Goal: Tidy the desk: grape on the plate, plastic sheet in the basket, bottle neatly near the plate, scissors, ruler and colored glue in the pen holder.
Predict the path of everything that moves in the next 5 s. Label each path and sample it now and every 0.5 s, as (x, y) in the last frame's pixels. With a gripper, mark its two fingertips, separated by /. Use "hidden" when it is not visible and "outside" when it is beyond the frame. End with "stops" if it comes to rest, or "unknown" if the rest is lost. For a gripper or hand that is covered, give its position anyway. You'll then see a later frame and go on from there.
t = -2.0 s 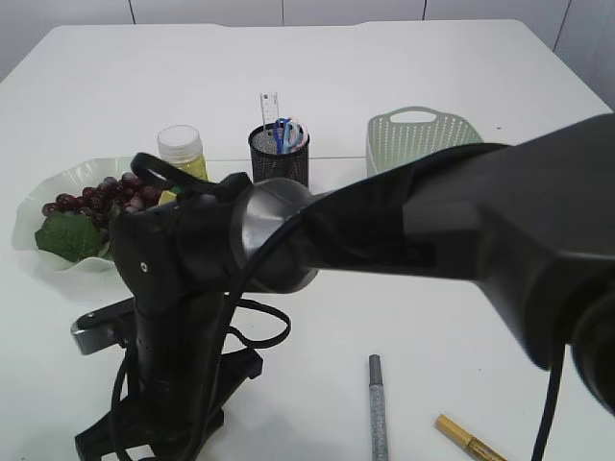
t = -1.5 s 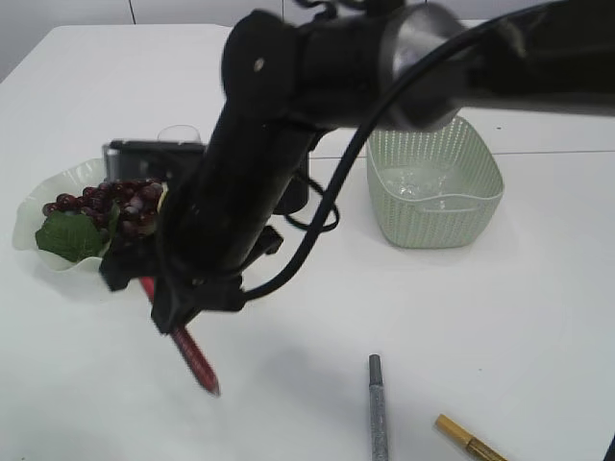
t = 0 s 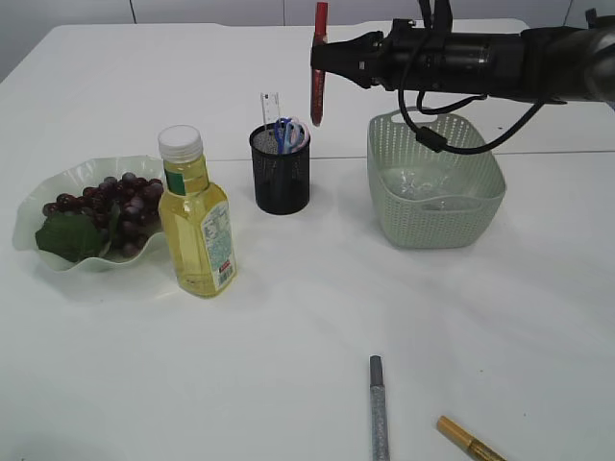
red glitter glue pen: (319, 63) (286, 69) (279, 92) (272, 166) stops
robot's right gripper: (313, 57)/(316, 57) (279, 64)/(282, 62) (273, 84)/(276, 81) (267, 91)/(282, 81) (291, 62)/(309, 60) (358, 115)/(383, 114) (419, 322)/(451, 315) (358, 363)/(393, 361) (364, 402)/(398, 401) (359, 415)/(392, 415) (367, 417)/(379, 417)

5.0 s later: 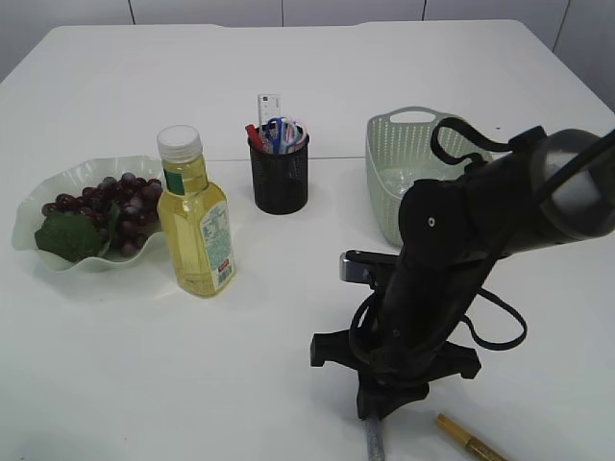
silver glitter glue pen: (373, 423) (354, 402) (354, 226) (354, 109) (319, 60) (301, 62) (296, 81) (294, 95) (286, 125) (277, 169) (277, 169)
robot's right gripper: (367, 417)/(379, 417) (346, 392)/(355, 392) (349, 207)/(355, 212) (353, 90)/(358, 95) (309, 38)/(313, 41) (296, 60)/(300, 61) (294, 62)/(297, 61) (292, 83)/(295, 81) (285, 86)/(293, 82) (290, 73)/(302, 74) (300, 40)/(313, 46)

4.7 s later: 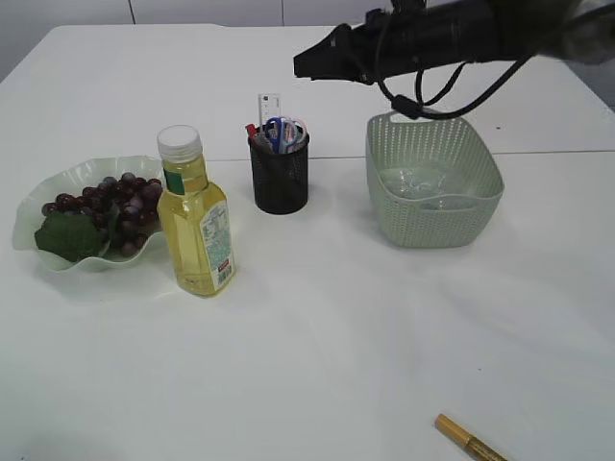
gold glitter glue pen: (494, 458) (494, 458) (494, 458) (494, 458) (494, 458) (494, 458) (494, 458) (494, 457) (495, 456) (493, 451) (432, 382)
robot's right gripper: (297, 64)/(310, 68) (331, 60)/(346, 66) (409, 179)/(429, 183) (541, 368)/(564, 359) (535, 416)/(552, 394) (498, 444)/(514, 418) outside/(503, 437) outside/(499, 446) outside/(498, 446) outside/(491, 452) (457, 426)/(463, 419)

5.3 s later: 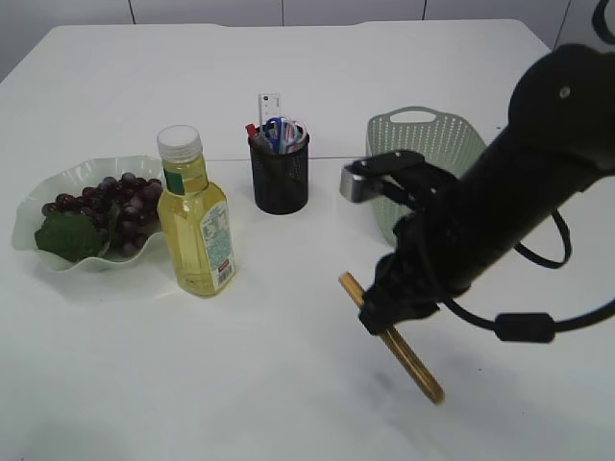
gold glitter glue pen: (392, 337) (355, 169) (333, 83) (316, 78) (307, 87) (297, 95) (289, 112) (286, 145) (283, 168) stops
robot's right gripper: (365, 322)/(372, 317) (336, 140)/(342, 141) (325, 63)/(330, 65) (310, 64)/(314, 64) (302, 74)/(306, 72) (287, 82)/(291, 80) (286, 90)/(290, 88) (287, 97)/(291, 93) (282, 99)/(297, 92) (332, 95)/(354, 93) (430, 130)/(461, 127)

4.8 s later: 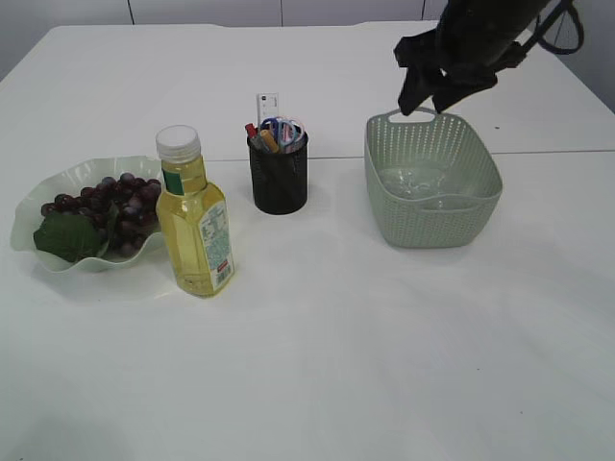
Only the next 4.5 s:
robot's right gripper: (406, 110)/(435, 109) (457, 168)/(490, 165) (530, 188)/(570, 182) (596, 223)/outside outside outside stops

